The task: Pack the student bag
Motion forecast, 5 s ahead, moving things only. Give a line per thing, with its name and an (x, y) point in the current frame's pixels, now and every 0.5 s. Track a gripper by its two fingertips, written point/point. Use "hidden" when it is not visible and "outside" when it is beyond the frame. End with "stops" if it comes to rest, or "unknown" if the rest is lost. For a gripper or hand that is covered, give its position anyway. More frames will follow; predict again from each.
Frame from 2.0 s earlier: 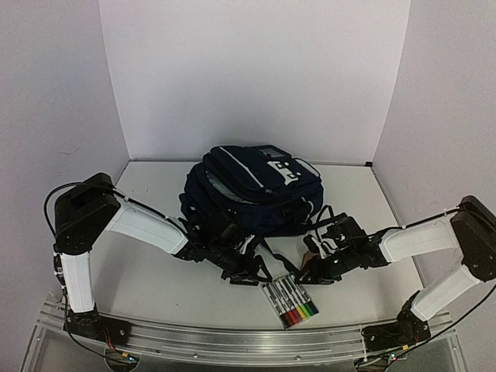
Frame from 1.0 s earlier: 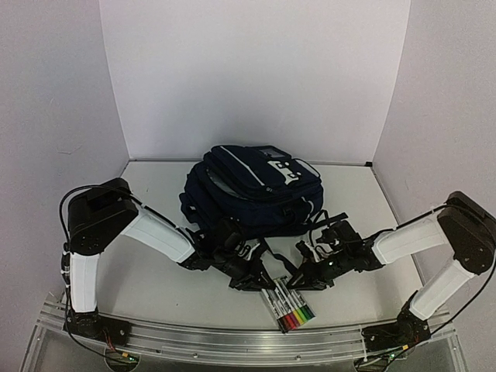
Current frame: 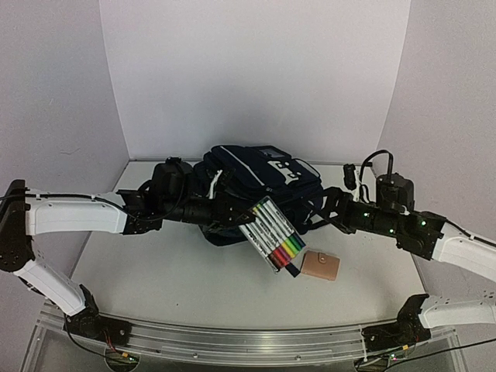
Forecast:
pack of colored markers: (272, 235) (273, 181) (274, 166) (261, 169) (243, 171) (223, 173) (175, 167) (166, 177) (169, 174) (199, 176) (216, 174)
robot's left gripper: (252, 220)/(254, 219) (245, 166)/(246, 165) (248, 161)/(249, 159) (238, 176)/(245, 165) (238, 180)/(241, 175) (222, 174)/(223, 173) (155, 162)/(156, 160) (150, 173)/(151, 171) (148, 169)/(149, 167) (180, 172)/(181, 170) (199, 166)/(199, 163)
robot's right gripper: (304, 200)/(320, 213) (293, 188)/(307, 204) (284, 166)/(286, 171) (274, 155)/(276, 157) (264, 180)/(266, 182) (264, 176)/(274, 181) (242, 174)/(272, 165) (225, 186)/(255, 172) (234, 173)/(247, 168) (249, 155)/(251, 155) (247, 157)/(249, 156)

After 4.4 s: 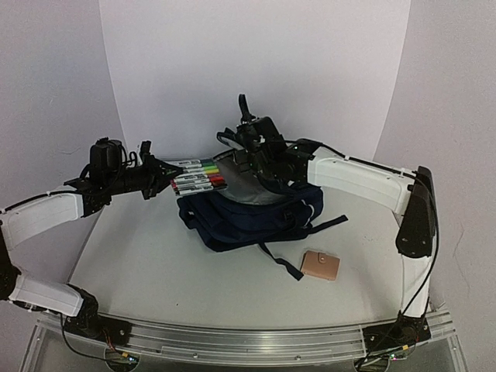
pack of colored markers: (197, 177) (214, 174) (230, 172) (239, 171) (237, 172) (241, 173) (247, 172) (248, 174) hidden hidden hidden
navy blue backpack: (250, 198) (248, 201) (246, 203) (244, 206) (243, 208) (243, 208) (244, 208) (248, 210) (248, 211) (247, 212) (244, 215)
robot's left gripper: (180, 172)/(180, 170) (197, 166)/(198, 163) (209, 165)/(210, 162) (228, 168)/(230, 164) (212, 167)/(225, 155) (218, 183)/(227, 176) (235, 174)/(238, 171) (211, 180)/(227, 171) (182, 164)/(203, 151) (213, 162)/(224, 157) (206, 191)/(213, 188)
robot's right gripper: (249, 156)/(250, 156) (247, 157)/(249, 156) (243, 159)/(244, 159) (241, 161)/(243, 161) (245, 161)/(247, 161) (246, 160)/(248, 160) (249, 161)/(250, 161) (252, 154)/(281, 152) (299, 162)/(328, 173) (301, 194)/(317, 207) (282, 185)/(293, 193)

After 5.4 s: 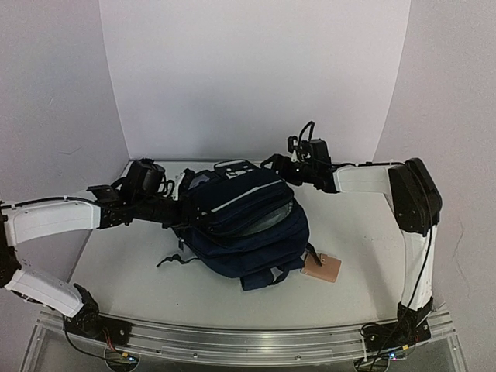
navy blue backpack: (242, 223) (235, 228) (248, 227) (250, 219) (248, 208) stops
tan leather wallet: (321, 267) (321, 267) (329, 267) stops
robot's left gripper: (202, 220)/(214, 216) (167, 207)/(187, 198) (200, 213)/(216, 208) (211, 212)/(229, 209) (179, 214)/(193, 210) (196, 225)/(208, 221) (204, 218)/(212, 215) (206, 216)/(206, 216) (216, 220)/(216, 220) (251, 229)/(251, 229) (252, 227)/(263, 226)
robot's right gripper: (262, 166)/(280, 173) (281, 163)/(305, 170) (290, 207)/(310, 223) (291, 205)/(302, 214) (287, 175)/(304, 186) (300, 181)/(318, 192) (302, 184)/(319, 196) (296, 192)/(312, 203) (291, 209)/(292, 210) (289, 210)/(289, 211) (291, 196)/(305, 206)

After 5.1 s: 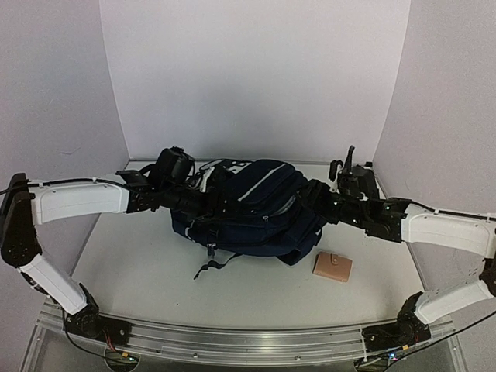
robot's left gripper: (229, 219)/(242, 215) (188, 227)/(203, 215) (190, 218)/(201, 206) (199, 213)/(201, 209) (203, 197)/(203, 196) (185, 187)/(201, 180) (246, 170)/(267, 186) (260, 182)/(273, 197) (256, 196)/(257, 197) (206, 184)/(225, 195) (185, 220)/(203, 206)
robot's right gripper: (294, 192)/(311, 203) (260, 222)/(277, 224) (260, 223)/(273, 224) (266, 224)/(268, 224) (289, 209)/(290, 209) (290, 204)/(291, 204) (288, 206)/(289, 206) (291, 205)/(292, 205) (314, 197)/(314, 197) (300, 194)/(301, 194) (298, 197)/(298, 197)

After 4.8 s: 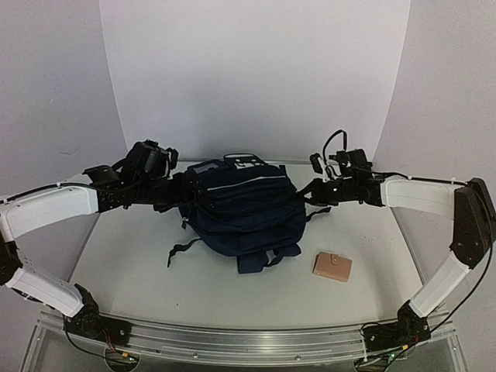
navy blue backpack: (243, 211) (243, 210) (242, 211) (233, 216) (230, 215) (232, 211) (234, 207) (237, 206) (240, 206) (240, 206) (237, 208)
robot's left gripper: (183, 200)/(207, 191) (196, 218)/(212, 201) (210, 212)/(211, 211) (182, 205)/(183, 204) (180, 209)/(181, 208) (178, 204)/(179, 203) (187, 193)/(188, 193) (157, 176)/(174, 168) (181, 201)/(197, 186) (198, 204)/(206, 196) (200, 195)/(201, 194)
robot's right gripper: (299, 196)/(300, 196) (297, 198)/(298, 198) (298, 199)/(299, 199) (284, 212)/(285, 212) (283, 203)/(283, 203) (275, 191)/(276, 191) (285, 198)/(286, 198) (274, 216)/(275, 216) (274, 216)/(275, 216) (275, 215)/(275, 215) (283, 209)/(284, 209)

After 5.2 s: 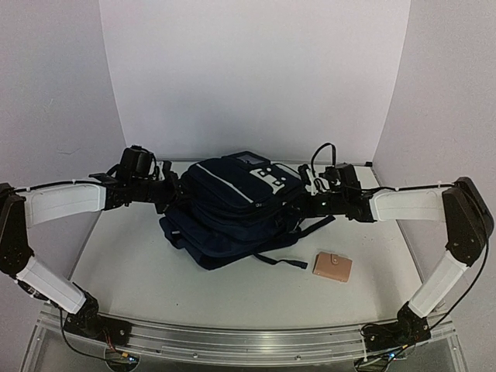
navy blue backpack: (234, 209) (226, 211) (224, 212) (224, 212) (224, 212) (225, 212) (230, 212) (239, 214) stops
robot's left gripper: (193, 196)/(194, 195) (183, 198)/(184, 197) (181, 197)/(182, 197) (182, 198)/(183, 197) (183, 198)/(184, 198) (185, 197)/(185, 196) (193, 199)/(194, 198) (204, 202)/(207, 200) (192, 196)/(207, 195) (219, 203)/(233, 213) (221, 209)/(229, 216)
robot's right gripper: (288, 206)/(289, 206) (291, 209)/(301, 208) (264, 209)/(277, 203) (252, 212)/(261, 206) (247, 214)/(251, 211) (246, 219)/(247, 218) (237, 223)/(237, 223) (213, 218)/(222, 216) (232, 187)/(252, 184) (250, 187)/(270, 186) (248, 190)/(268, 188)

